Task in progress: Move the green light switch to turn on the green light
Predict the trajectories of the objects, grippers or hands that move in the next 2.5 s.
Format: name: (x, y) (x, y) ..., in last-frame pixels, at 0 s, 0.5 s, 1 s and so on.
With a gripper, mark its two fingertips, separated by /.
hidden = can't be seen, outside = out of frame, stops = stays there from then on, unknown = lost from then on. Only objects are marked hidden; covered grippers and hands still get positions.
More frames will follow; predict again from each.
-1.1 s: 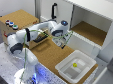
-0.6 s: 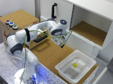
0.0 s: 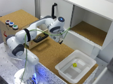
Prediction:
gripper: (59, 37)/(53, 33) (46, 27)/(40, 23) (31, 23)/(24, 20) (21, 21)/(14, 20) (17, 21)/(11, 22) (16, 23)/(13, 23)

